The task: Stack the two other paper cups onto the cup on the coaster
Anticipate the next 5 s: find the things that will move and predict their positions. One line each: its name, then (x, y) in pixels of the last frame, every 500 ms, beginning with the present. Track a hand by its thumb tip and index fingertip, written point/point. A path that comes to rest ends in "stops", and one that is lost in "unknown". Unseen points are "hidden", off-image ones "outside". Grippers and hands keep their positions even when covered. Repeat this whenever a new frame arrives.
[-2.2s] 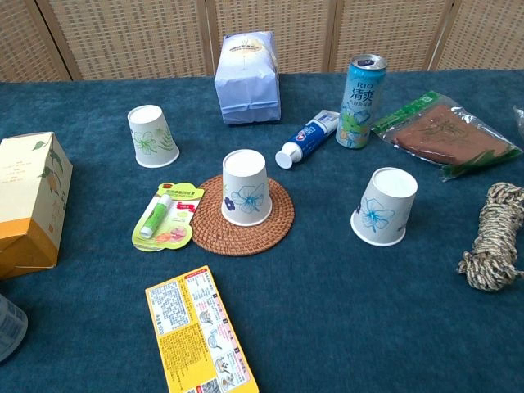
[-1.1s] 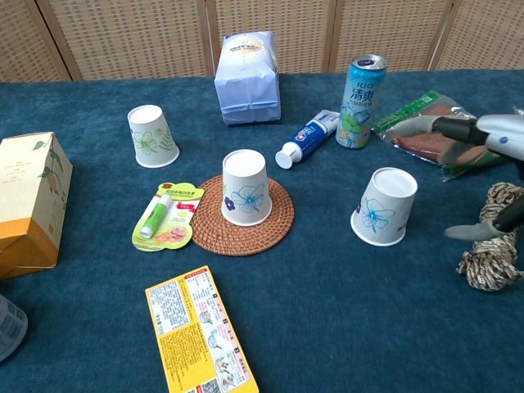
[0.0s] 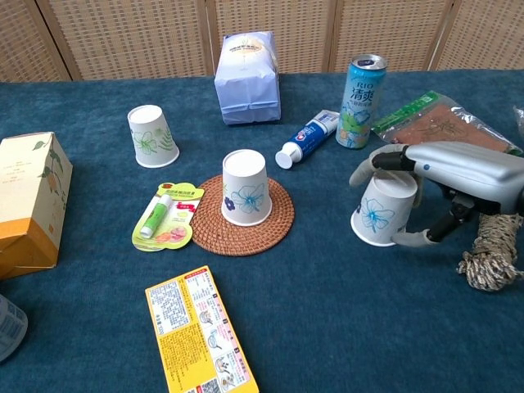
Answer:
paper cup with blue flowers: (385, 207) (397, 217) (388, 194) (326, 159) (256, 143) (241, 134) (247, 135) (259, 143) (261, 153) (255, 181) (255, 181)
right robot hand: (394, 238)/(352, 183) (392, 219)/(370, 208) (382, 194)/(361, 187) (318, 159)/(296, 152) (242, 145)/(222, 139) (224, 138)/(206, 133) (230, 138)/(212, 132) (244, 147)/(216, 127) (260, 156)/(212, 103) (280, 159)/(230, 98) (379, 151)/(329, 52)

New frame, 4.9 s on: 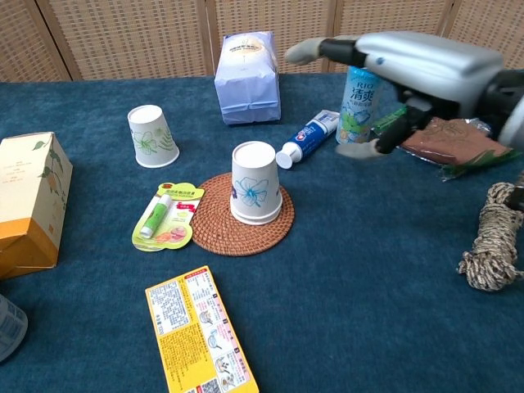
paper cup with green flowers: (152, 137) (152, 137) (152, 137) (152, 137) (152, 137) (152, 137) (152, 137) (147, 136) (148, 119) (145, 72) (214, 100)
left robot hand: outside outside outside (32, 144)/(60, 68) (93, 154)/(121, 83) (128, 159)/(151, 95) (145, 163)/(166, 109) (143, 151)/(155, 111) (142, 134)/(152, 92) (136, 91)/(148, 41) (202, 120)/(216, 68)

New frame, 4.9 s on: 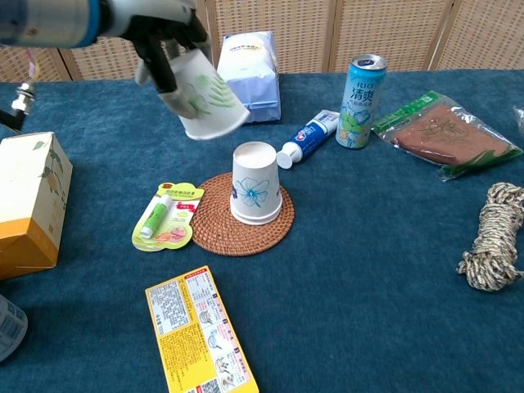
paper cup with green flowers: (206, 96) (248, 118) (250, 123) (252, 125) (254, 155) (256, 166) (256, 168) (256, 174) stops
left robot hand: (194, 115)/(208, 64) (236, 138)/(251, 84) (240, 144)/(258, 87) (239, 140)/(257, 85) (234, 147)/(253, 104) (235, 129)/(268, 54) (214, 129)/(251, 45) (249, 154)/(284, 70) (246, 138)/(279, 52) (107, 89)/(125, 9) outside

